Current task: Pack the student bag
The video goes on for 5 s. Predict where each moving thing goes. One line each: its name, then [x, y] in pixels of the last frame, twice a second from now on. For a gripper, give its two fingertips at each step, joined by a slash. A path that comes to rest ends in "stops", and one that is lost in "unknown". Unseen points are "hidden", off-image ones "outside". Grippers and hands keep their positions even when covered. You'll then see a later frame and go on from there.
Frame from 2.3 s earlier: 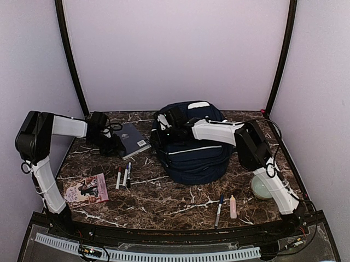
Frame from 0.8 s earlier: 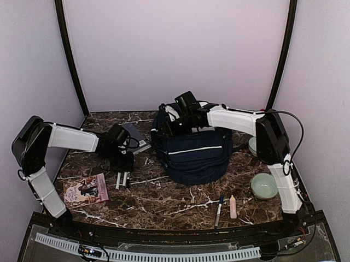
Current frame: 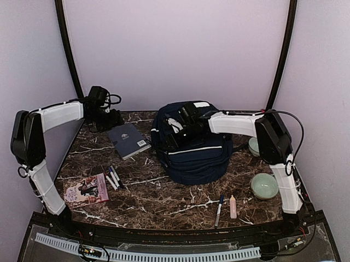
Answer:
navy blue notebook: [130, 141] [130, 141] [130, 141] [131, 153] [133, 169] [133, 172] [133, 172] [133, 172] [135, 172] [137, 172] [138, 174]
robot's left gripper: [112, 129]/[125, 124] [118, 125]/[130, 120] [124, 123]/[134, 118] [135, 130]/[142, 130] [137, 149]/[145, 148] [121, 145]/[133, 142] [112, 174]/[122, 170] [115, 175]/[125, 172] [118, 176]/[126, 172] [120, 175]/[128, 171] [119, 182]/[126, 178]
robot's right gripper: [163, 148]/[171, 145] [164, 152]/[171, 147] [159, 157]/[167, 151] [160, 157]/[168, 151] [160, 157]/[168, 151] [151, 165]/[157, 159] [147, 170]/[153, 165] [146, 171]/[153, 165] [145, 171]/[151, 166] [145, 170]/[152, 165] [143, 172]/[149, 167]

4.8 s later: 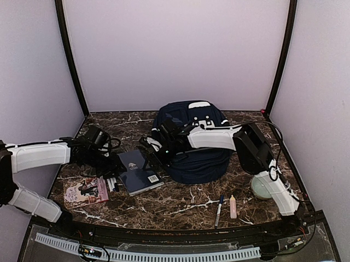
navy blue notebook: [138, 172] [137, 177] [136, 177] [135, 175] [135, 173] [135, 171] [137, 166] [138, 147] [155, 129] [165, 114] [166, 113]
robot's left gripper: [119, 175]/[127, 170] [119, 185]/[127, 180] [122, 189]/[130, 181] [122, 184]/[128, 177] [120, 181]/[126, 174] [122, 175]/[125, 171] [125, 169]/[127, 165] [125, 146]/[128, 142] [140, 129]/[142, 126] [151, 115]/[152, 113] [151, 115]/[152, 112]
robot's right gripper: [144, 171]/[151, 166] [142, 173]/[148, 168] [141, 173]/[147, 168] [141, 172]/[148, 167] [141, 172]/[147, 167] [142, 170]/[149, 165] [143, 167]/[150, 162] [157, 144]/[164, 141] [183, 126]/[190, 123] [184, 132]/[187, 136] [183, 121]/[182, 126]

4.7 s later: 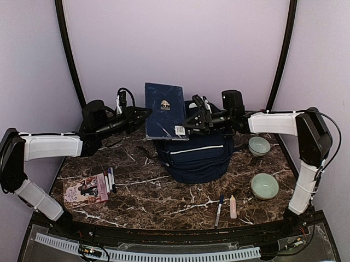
navy blue notebook: [166, 112] [166, 113] [167, 115] [183, 114] [224, 106] [250, 99] [249, 97] [248, 95] [246, 100] [243, 107] [228, 122]
navy backpack with white trim: [192, 142] [192, 142] [192, 142] [192, 142] [193, 142] [194, 142] [194, 142] [194, 141] [191, 141] [189, 140] [175, 145]
robot's left gripper: [151, 114]/[152, 111] [151, 117]/[152, 114] [152, 118]/[152, 116] [154, 130]/[157, 123] [176, 126]/[184, 126] [204, 157]/[209, 163] [206, 159]/[211, 165] [208, 159]/[213, 165] [210, 162]/[213, 168] [202, 162]/[203, 163] [171, 170]/[172, 170]
robot's right gripper: [183, 125]/[185, 129] [181, 123]/[181, 128] [178, 124]/[179, 126] [188, 125]/[188, 127] [237, 113]/[238, 114] [259, 107]/[261, 108] [258, 100]/[260, 101] [257, 102]/[259, 103] [257, 103]/[259, 104] [253, 113]/[255, 114] [236, 129]/[238, 129]

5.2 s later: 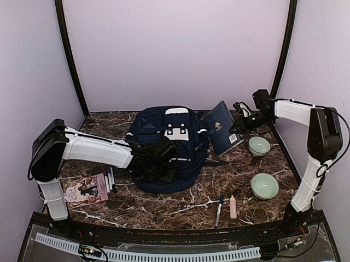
navy blue notebook: [222, 128] [205, 117] [212, 131] [220, 145] [207, 151] [193, 157] [180, 163] [173, 158] [169, 153] stops
navy backpack with white trim: [168, 149] [164, 152] [163, 150] [162, 147] [162, 147] [161, 147] stops
robot's left gripper: [170, 174]/[172, 175] [188, 157]/[189, 158] [186, 129]/[188, 130] [182, 124]/[183, 125] [183, 125]/[184, 125] [180, 122]/[181, 123] [177, 127]/[178, 128] [174, 128]/[175, 129] [171, 129]/[172, 129] stops
robot's right gripper: [229, 131]/[232, 132] [213, 121]/[215, 121] [240, 104]/[243, 105] [234, 144]/[235, 145] [219, 161]/[220, 162] [199, 160]/[200, 162] [192, 164]/[193, 166] [181, 152]/[182, 154] [177, 148]/[178, 151] [177, 146]/[187, 154] [192, 133]/[205, 132]

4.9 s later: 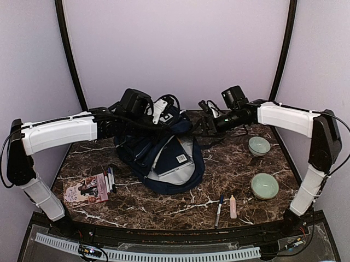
navy blue notebook: [171, 155] [171, 155] [170, 155] [164, 150] hidden hidden hidden hidden hidden hidden hidden
robot's left gripper: [169, 130]/[170, 131] [168, 130]/[170, 131] [169, 130]/[170, 131] [170, 131]/[171, 132] [168, 130]/[169, 130] [167, 130]/[168, 131] [170, 132]/[177, 137] [127, 139]/[139, 139] [120, 153]/[120, 153] [135, 148]/[135, 148] [108, 153]/[121, 148]
robot's right gripper: [190, 135]/[202, 136] [209, 152]/[218, 139] [188, 172]/[188, 158] [175, 164]/[176, 152] [170, 148]/[173, 137] [170, 151]/[174, 140] [184, 171]/[186, 157] [190, 185]/[190, 172] [191, 187]/[191, 175] [193, 188]/[193, 176] [192, 189]/[190, 177]

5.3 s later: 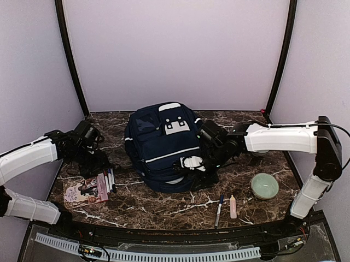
pink illustrated book: [86, 191] [86, 191] [86, 191] [84, 188] [83, 187] stops
white marker with red cap: [107, 182] [107, 182] [107, 182] [107, 182] [107, 182] [107, 182] [110, 180] [115, 177] [119, 175] stops
white marker with dark cap: [110, 180] [110, 180] [110, 180] [110, 180] [110, 180] [110, 180] [113, 178] [119, 175] [122, 174] stops
white marker with blue cap: [113, 180] [113, 180] [113, 180] [113, 180] [113, 180] [113, 180] [117, 178] [123, 175] [126, 173] stops
robot's left gripper: [97, 175]/[111, 167] [92, 202]/[103, 186] [92, 208]/[99, 191] [84, 200]/[91, 183] [81, 182]/[89, 168] [99, 179]/[99, 179] [104, 187]/[104, 187] [116, 179]/[116, 179] [104, 172]/[109, 168] [78, 179]/[90, 167] [80, 182]/[89, 174]
robot's right gripper: [192, 191]/[189, 179] [192, 193]/[189, 181] [192, 195]/[189, 183] [192, 195]/[190, 184] [193, 195]/[190, 185] [193, 196]/[191, 186] [194, 198]/[191, 188] [194, 198]/[191, 188] [194, 198]/[192, 188] [196, 200]/[193, 190] [196, 202]/[194, 194]

